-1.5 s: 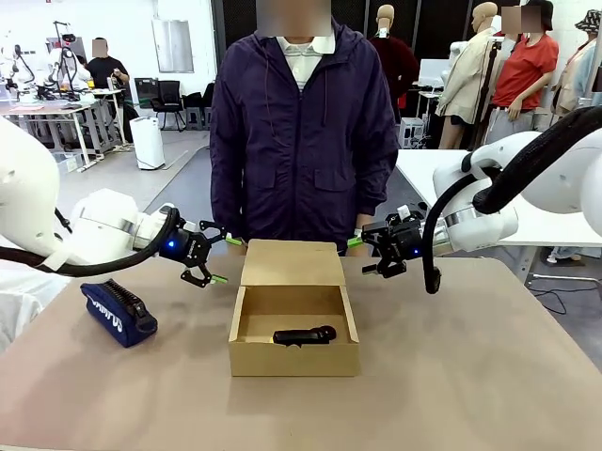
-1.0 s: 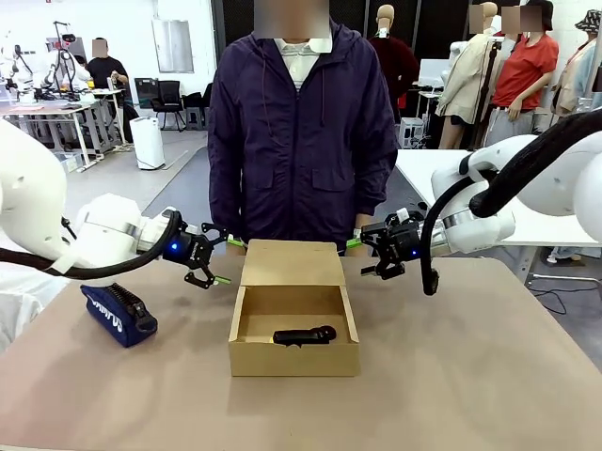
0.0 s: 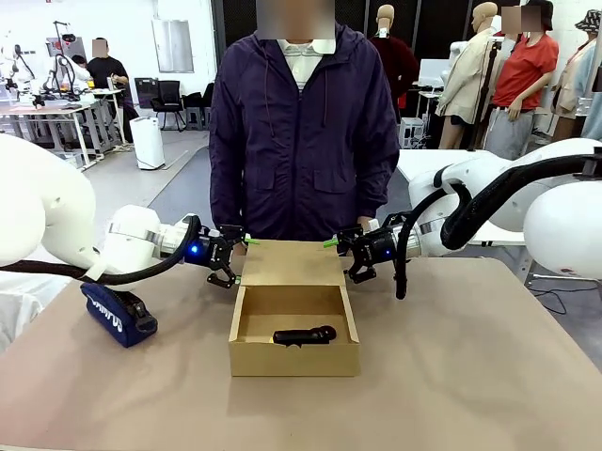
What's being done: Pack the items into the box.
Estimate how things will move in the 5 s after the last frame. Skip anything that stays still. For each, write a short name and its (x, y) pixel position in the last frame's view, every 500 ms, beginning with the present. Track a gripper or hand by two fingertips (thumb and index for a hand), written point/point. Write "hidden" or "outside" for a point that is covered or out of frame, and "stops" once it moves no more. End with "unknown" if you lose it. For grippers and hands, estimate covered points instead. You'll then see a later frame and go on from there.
cardboard box with hinged lid: (293, 313) (294, 305) (294, 298) (294, 294) (294, 293) (294, 292) (294, 298) (294, 305) (293, 312) (294, 325) (294, 332)
robot's left gripper: (260, 246)/(252, 280) (263, 252)/(258, 275) (265, 249)/(259, 271) (258, 229)/(255, 252) (259, 232)/(256, 254) (260, 233)/(257, 254) (256, 239)/(257, 255) (249, 266)/(254, 274) (245, 274)/(251, 279) (232, 280)/(242, 285) (192, 264)/(200, 265)
robot's right gripper: (335, 275)/(325, 245) (330, 275)/(323, 254) (330, 262)/(325, 242) (328, 245)/(326, 229) (330, 248)/(328, 232) (328, 247)/(328, 233) (332, 249)/(338, 245) (330, 258)/(336, 262) (332, 272)/(341, 281) (341, 270)/(356, 284) (365, 253)/(374, 265)

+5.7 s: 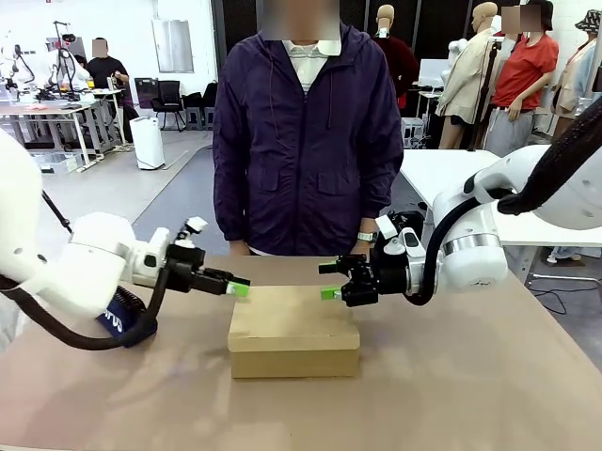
hand on the left: (249, 269)/(243, 280) (256, 268)/(249, 279) (264, 266)/(258, 278) (259, 265)/(252, 277) (256, 284)/(246, 299) (256, 315)/(238, 335) (255, 333)/(244, 348) (254, 329)/(242, 344) (255, 307)/(239, 323) (246, 240)/(238, 247) (229, 268)/(223, 278)
hand on the right: (349, 267)/(354, 279) (356, 267)/(360, 279) (365, 268)/(370, 280) (364, 268)/(369, 280) (358, 287)/(363, 303) (348, 320)/(353, 340) (341, 329)/(342, 345) (340, 331)/(345, 349) (341, 319)/(354, 341) (334, 249)/(340, 259) (338, 268)/(344, 279)
robot's left gripper: (247, 290)/(249, 282) (259, 307)/(258, 290) (258, 308)/(258, 290) (242, 281)/(247, 269) (170, 218)/(183, 241) (83, 202)/(95, 245) (97, 197)/(110, 240) stops
robot's right gripper: (319, 269)/(321, 290) (323, 282)/(322, 305) (323, 284)/(319, 306) (331, 260)/(329, 276) (399, 238)/(399, 220) (487, 245)/(489, 213) (475, 246)/(476, 213) stops

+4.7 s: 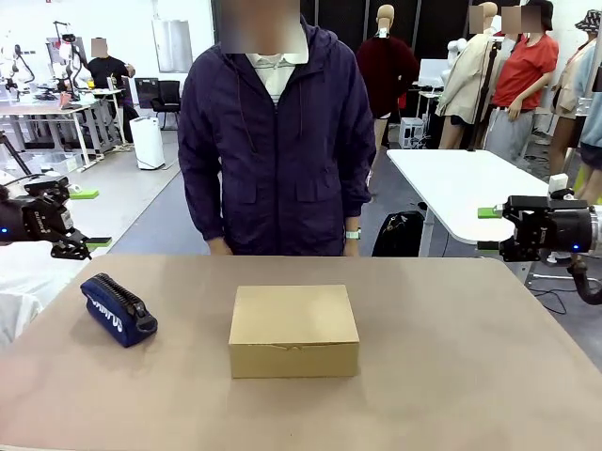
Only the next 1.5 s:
hand on the left: (232, 262)/(227, 272) (227, 272)/(220, 282) (223, 272)/(217, 283) (229, 269)/(223, 280)

